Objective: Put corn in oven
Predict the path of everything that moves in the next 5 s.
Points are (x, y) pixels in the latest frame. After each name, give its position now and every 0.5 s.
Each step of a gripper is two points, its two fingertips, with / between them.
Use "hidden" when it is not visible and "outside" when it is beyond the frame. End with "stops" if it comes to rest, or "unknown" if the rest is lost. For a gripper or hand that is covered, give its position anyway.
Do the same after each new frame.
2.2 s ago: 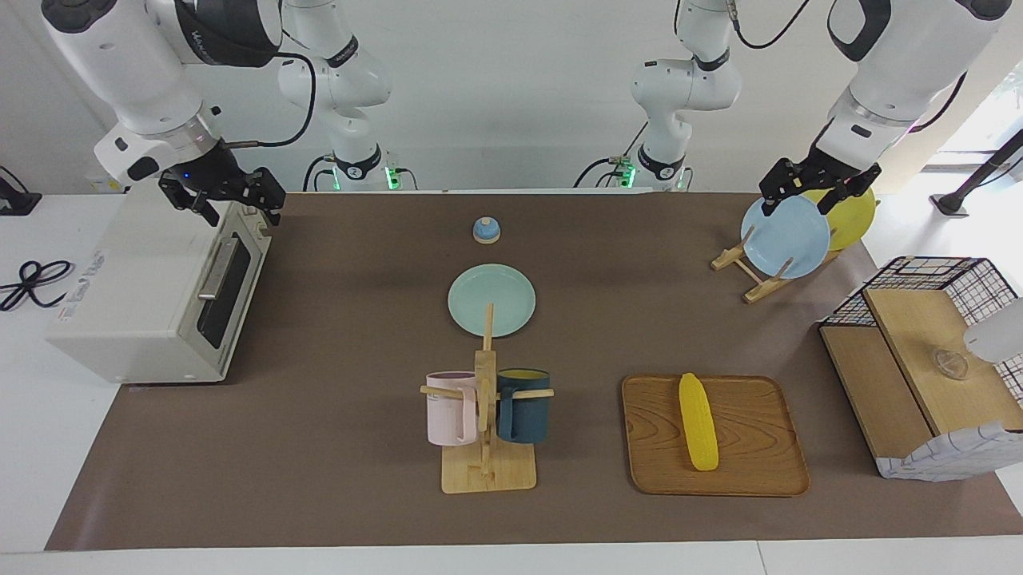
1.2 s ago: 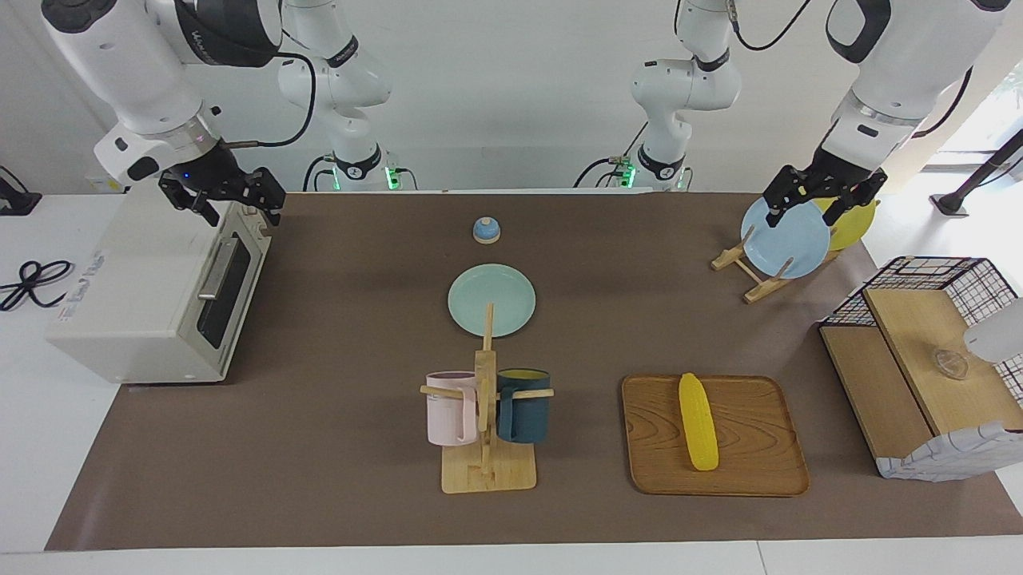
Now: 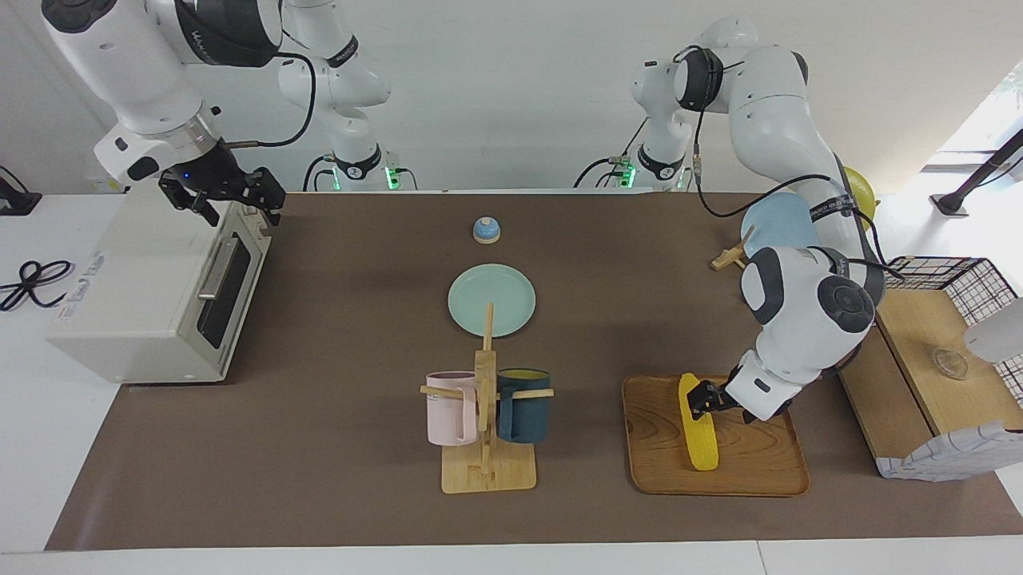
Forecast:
yellow corn cob: (699, 422) (699, 422) (700, 422) (671, 350) (542, 281) (508, 287) (495, 296) stops
robot's left gripper: (700, 417)/(748, 419) (683, 426)/(730, 431) (690, 429)/(717, 432) (660, 359)/(688, 357) (529, 287)/(553, 286) (485, 285)/(508, 283) (481, 304)/(504, 302) (488, 298)/(528, 294) (630, 292)/(674, 287) (752, 247)/(801, 245) (750, 216)/(800, 214)
robot's right gripper: (217, 222)/(273, 222) (217, 222)/(273, 222) (217, 222)/(273, 222) (217, 222)/(273, 222) (215, 213)/(270, 214) (199, 207)/(253, 210) (238, 248)/(269, 247) (232, 254)/(232, 254) (218, 259)/(218, 259) (224, 264)/(224, 264) (273, 283)/(274, 283)

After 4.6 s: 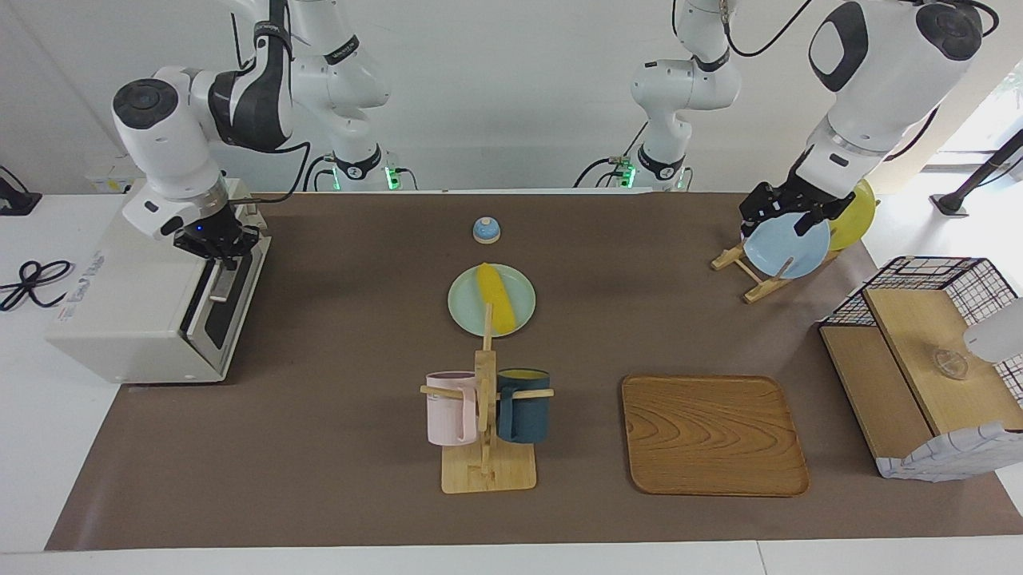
yellow corn cob: (496, 299) (496, 299) (496, 299) (496, 299) (496, 299) (496, 299) (496, 299) (496, 299) (497, 297) (476, 296) (414, 297)
pale green plate: (491, 300) (491, 300) (491, 300) (491, 300) (491, 300) (491, 300) (491, 300) (491, 300) (492, 299) (480, 295) (427, 294)
oven door with glass window: (232, 297) (250, 302) (263, 307) (272, 312) stops
robot's left gripper: (750, 235)/(800, 234) (750, 216)/(800, 215) (754, 231)/(804, 230) (766, 236)/(815, 233) (762, 236)/(812, 233) (767, 233)/(818, 232) stops
robot's right gripper: (229, 265)/(230, 265) (281, 288)/(281, 288) (306, 311)/(307, 311) (314, 319)/(314, 319) (332, 324)/(332, 324) (376, 320)/(377, 320) (472, 293)/(507, 290) (520, 305)/(561, 303) (526, 307)/(548, 306) (518, 292)/(522, 292) (468, 290)/(472, 290)

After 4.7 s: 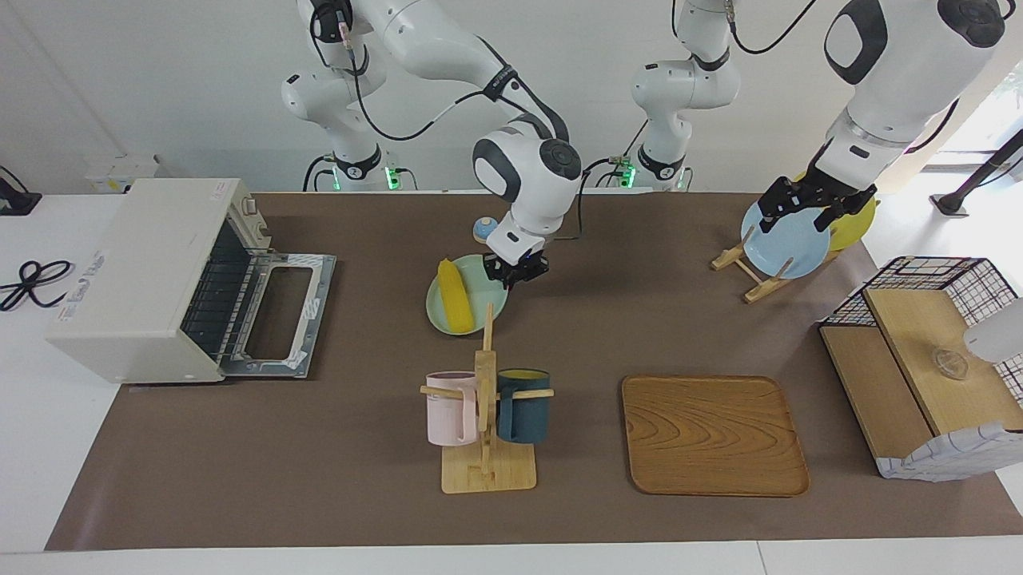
yellow corn cob: (454, 297) (379, 297) (304, 296) (230, 296) (210, 298) (205, 299) (213, 298) (225, 295) stops
pale green plate: (467, 294) (392, 294) (317, 294) (244, 294) (224, 296) (217, 298) (223, 298) stops
robot's right gripper: (501, 290)/(505, 290) (439, 284)/(442, 285) (339, 278)/(343, 279) (289, 292)/(293, 292) (266, 292)/(270, 293) (256, 293)/(260, 294) (263, 295)/(274, 296) (258, 290)/(291, 292) (321, 296)/(325, 296) (337, 313)/(338, 313) (330, 315)/(331, 315)

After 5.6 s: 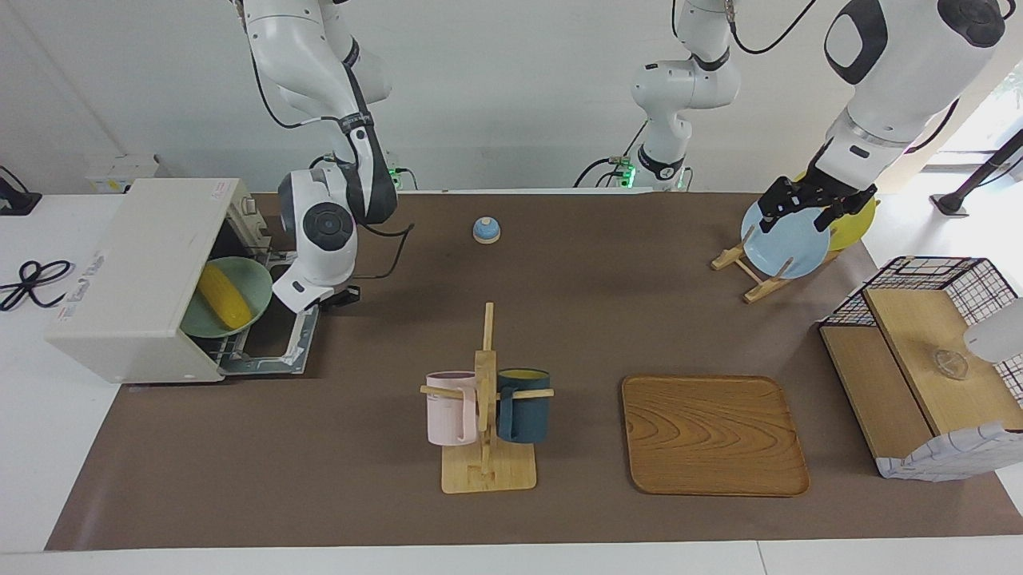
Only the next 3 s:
yellow corn cob: (222, 294) (203, 292) (186, 292) hidden hidden hidden hidden
pale green plate: (225, 297) (207, 295) (191, 295) stops
oven door with glass window: (277, 313) (256, 305) (233, 297) stops
robot's right gripper: (323, 309)/(323, 309) (275, 276)/(276, 276) (234, 260)/(235, 260) (237, 241)/(241, 241) (236, 240)/(282, 236) (235, 232)/(292, 227) (231, 234)/(289, 231)

